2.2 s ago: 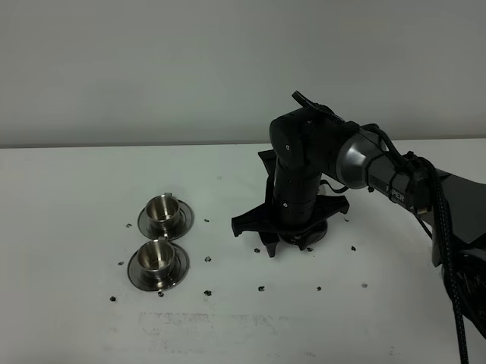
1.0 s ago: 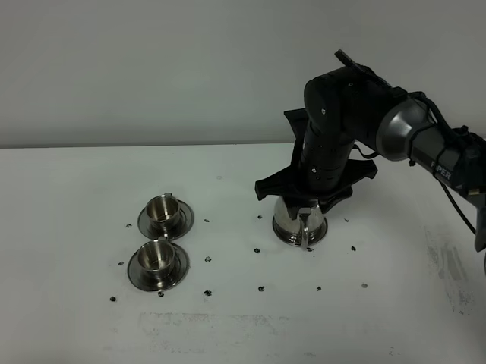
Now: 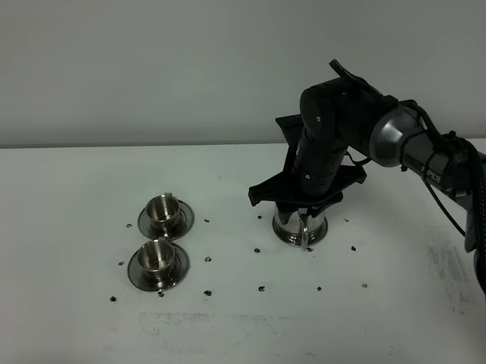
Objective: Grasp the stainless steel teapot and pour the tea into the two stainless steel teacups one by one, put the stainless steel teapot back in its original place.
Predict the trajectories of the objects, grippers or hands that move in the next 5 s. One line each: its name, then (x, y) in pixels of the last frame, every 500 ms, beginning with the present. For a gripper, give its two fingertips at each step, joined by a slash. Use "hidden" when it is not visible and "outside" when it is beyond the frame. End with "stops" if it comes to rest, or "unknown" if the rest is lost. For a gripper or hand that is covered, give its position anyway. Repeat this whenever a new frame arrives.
black robot gripper: (284, 224)/(314, 218) (286, 228)/(315, 222) (287, 226)/(317, 222) (290, 224)/(319, 221) (295, 228)/(324, 223) (298, 231)/(326, 225) (296, 234)/(324, 228) (296, 233)/(324, 228) (297, 232)/(325, 225) (300, 228)/(327, 221) (299, 226)/(325, 219)

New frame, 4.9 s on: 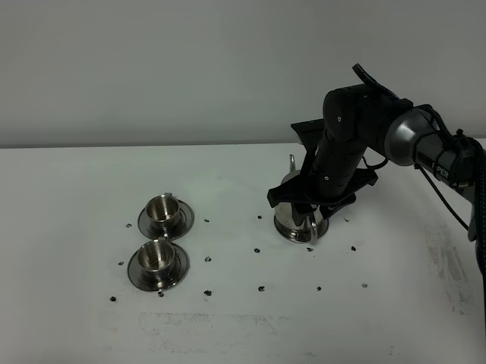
stainless steel teapot: (301, 204) (300, 204) (299, 202) (300, 201) (300, 201) (299, 199) (294, 188) (284, 170) (263, 182) (259, 205) (218, 227)
black robot gripper: (298, 226)/(326, 219) (300, 225)/(323, 219) (305, 224)/(318, 220) (306, 223)/(319, 219) (307, 219)/(318, 216) (306, 215)/(317, 212) (302, 203)/(313, 200) (295, 185)/(306, 182) (275, 197)/(286, 194) (273, 221)/(283, 217) (237, 249)/(247, 245)

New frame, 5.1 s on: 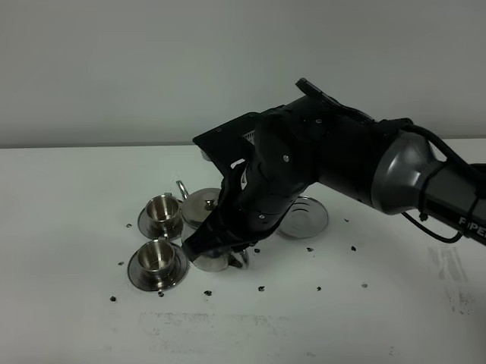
stainless steel teapot: (210, 231) (198, 271) (181, 284) (197, 270) (198, 272) (199, 272) (202, 271) (211, 267) (217, 258) (209, 262) (206, 263)
black robot gripper: (231, 253)/(241, 249) (223, 295)/(232, 290) (207, 315)/(216, 310) (222, 302)/(230, 295) (223, 303)/(231, 296) (223, 298)/(230, 291) (227, 292)/(233, 284) (234, 284)/(238, 276) (241, 273)/(245, 265) (234, 276)/(237, 268) (231, 275)/(234, 267)

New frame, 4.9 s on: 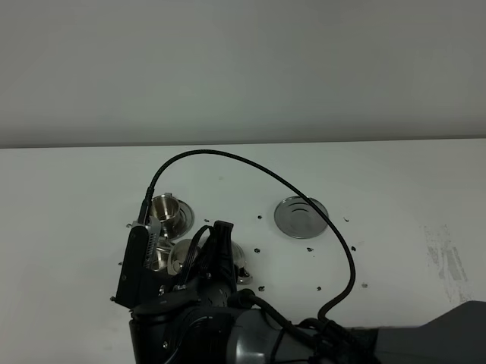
stainless steel teapot: (207, 264) (204, 256) (205, 256) (212, 255) stops

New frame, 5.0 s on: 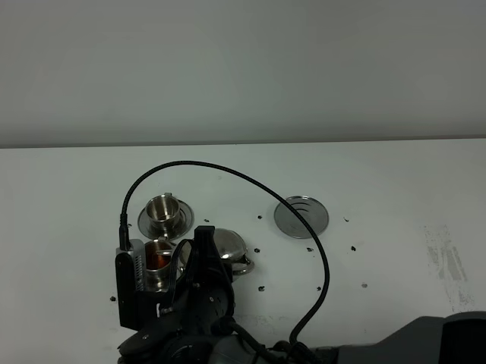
stainless steel teapot: (211, 253) (211, 253) (211, 253) (210, 253) (210, 253) (210, 253) (210, 253) (202, 246) (191, 238) (186, 230) (202, 229)
black robot gripper: (232, 270)/(234, 262) (232, 270)/(234, 262) (232, 269)/(233, 261) (231, 269)/(233, 261) (231, 269)/(232, 261) (231, 269)/(232, 261) (231, 269)/(232, 261) (225, 263)/(227, 255) (217, 255)/(220, 246) (214, 250)/(218, 242) (229, 261)/(236, 254)

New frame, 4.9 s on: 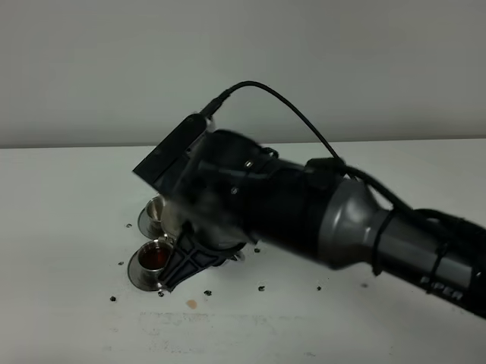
stainless steel teapot: (197, 224) (218, 247) (220, 267) (222, 272) (222, 262) (213, 208) (210, 207) (212, 208) (211, 207) (207, 204) (212, 208)
black robot gripper: (226, 256)/(233, 249) (238, 277)/(247, 272) (238, 298)/(248, 293) (241, 304)/(251, 300) (242, 296)/(252, 292) (235, 244)/(245, 239) (234, 235)/(243, 230) (237, 230)/(245, 224) (237, 225)/(244, 218) (235, 220)/(241, 214) (239, 220)/(244, 212)

